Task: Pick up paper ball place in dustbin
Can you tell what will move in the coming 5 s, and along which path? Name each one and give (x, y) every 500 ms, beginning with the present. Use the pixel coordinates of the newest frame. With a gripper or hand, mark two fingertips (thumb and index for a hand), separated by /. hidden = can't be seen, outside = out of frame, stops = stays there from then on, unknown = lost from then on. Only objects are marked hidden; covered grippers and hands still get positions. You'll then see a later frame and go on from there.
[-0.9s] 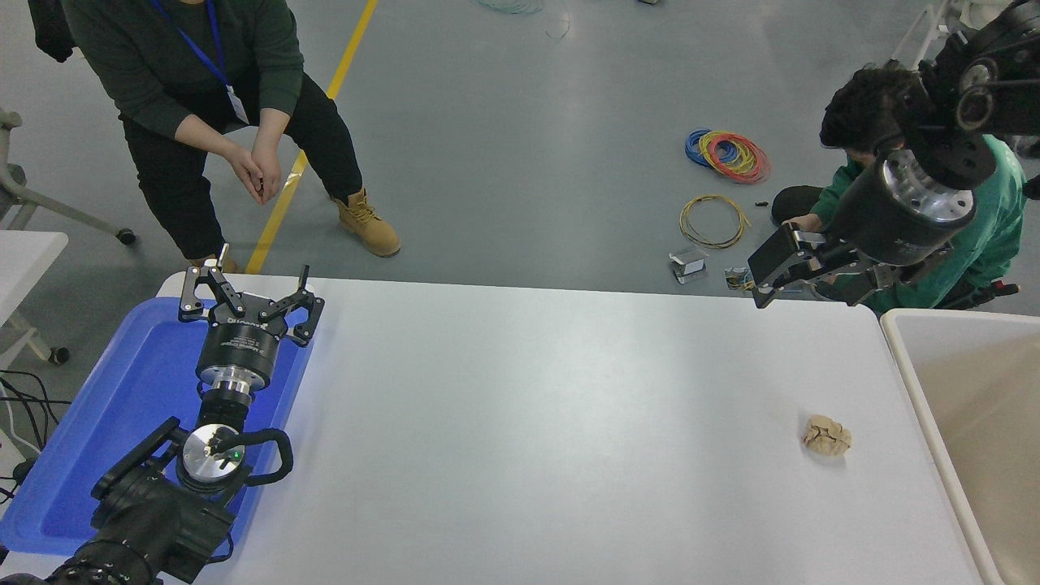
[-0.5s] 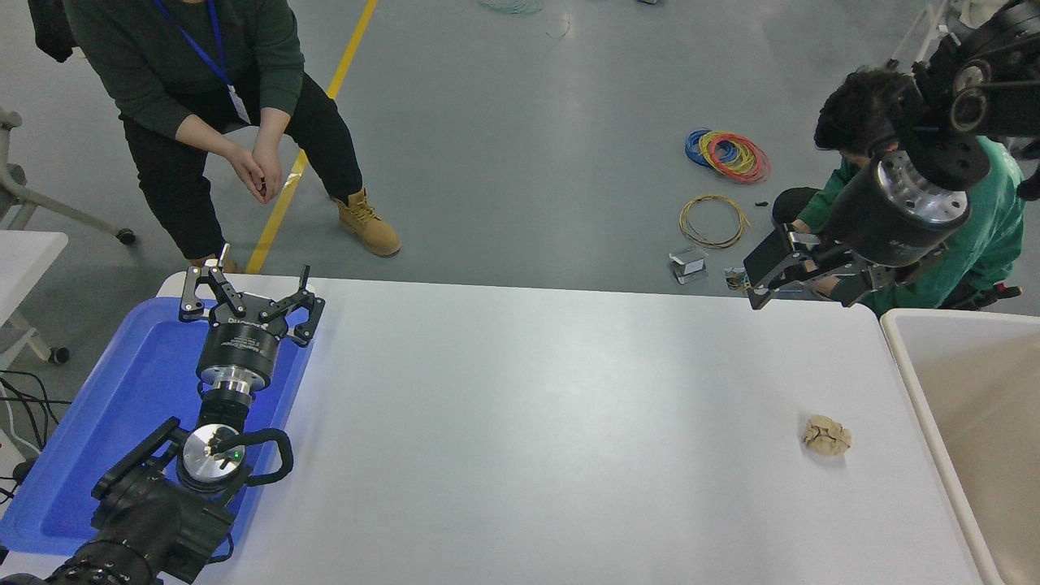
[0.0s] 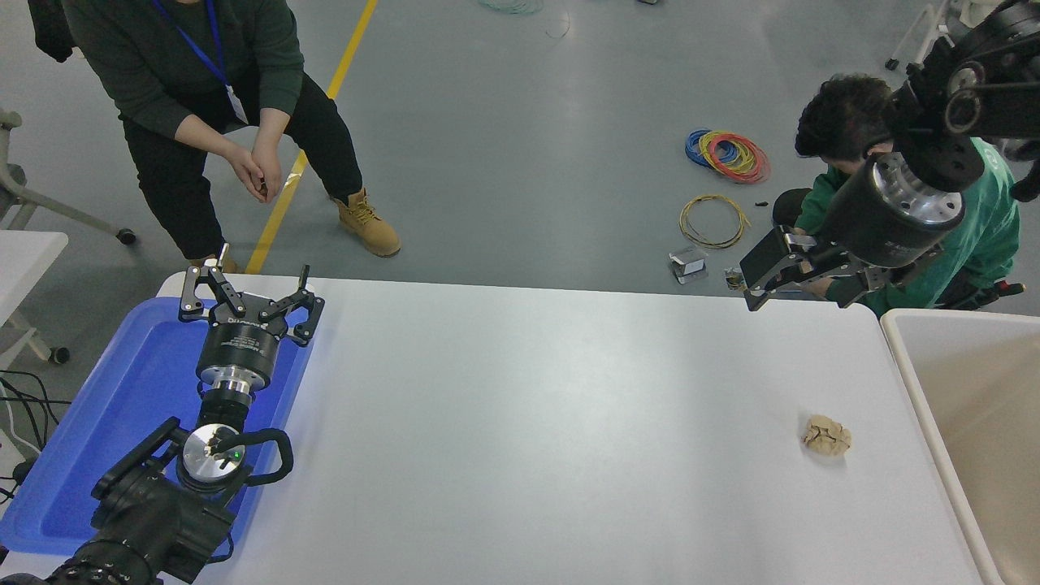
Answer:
crumpled brown paper ball: (827, 435) (827, 435) (827, 435) (827, 435) (827, 435) (827, 435) (827, 435) (826, 435) (821, 431) (821, 416) (857, 362)
crouching person's right hand: (816, 284)/(808, 289) outside outside (751, 279)/(740, 285) (753, 278)/(742, 284) (753, 271)/(742, 278) (743, 273)/(730, 281) (747, 265)/(734, 274) (758, 269)/(747, 279) (752, 276)/(741, 284) (743, 281)/(730, 289)
robot's right gripper: (755, 301)/(837, 299) (752, 306)/(834, 304) (760, 272)/(841, 273) (797, 298)/(876, 299) (809, 355)/(880, 353) (804, 393)/(871, 392) (802, 409)/(867, 410) (792, 426)/(856, 428) (809, 434)/(823, 434) (813, 416)/(813, 416) (847, 367)/(847, 367)

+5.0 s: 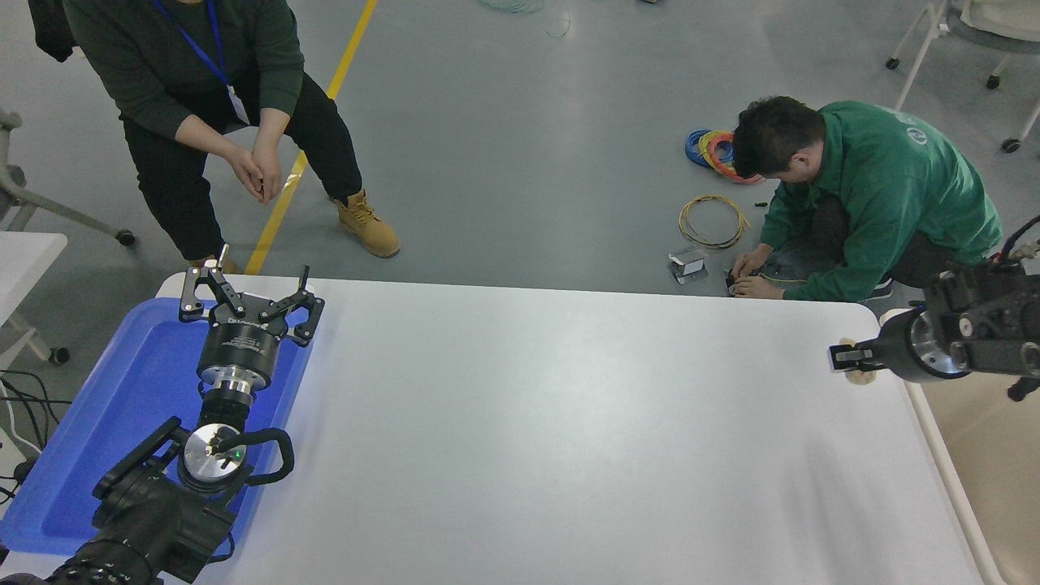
crumpled brown paper ball: (858, 361) (897, 271) (905, 244) (985, 228) (1037, 249) hidden hidden hidden hidden hidden hidden
crouching person's left hand: (744, 271)/(733, 275) (746, 273)/(735, 276) (743, 263)/(728, 264) (740, 264)/(722, 266) (741, 268)/(723, 270) (744, 268)/(731, 271) (747, 276)/(736, 279) (749, 276)/(736, 281) (749, 275)/(736, 276) (781, 251)/(770, 254) (788, 220)/(776, 220)
crouching person's right hand: (743, 281)/(730, 289) (756, 281)/(744, 286) (748, 265)/(736, 273) (750, 266)/(738, 273) (744, 276)/(731, 286) (757, 268)/(746, 276) (760, 274)/(748, 284) (764, 276)/(752, 284) outside (774, 284)/(760, 291) (781, 241)/(770, 247)
robot's right gripper: (848, 365)/(848, 365) (881, 272)/(881, 272) (889, 238)/(889, 238) (968, 207)/(968, 207) outside outside outside (1022, 406)/outside (1020, 401)/outside (1001, 287)/(1011, 347) (956, 180)/(915, 236)

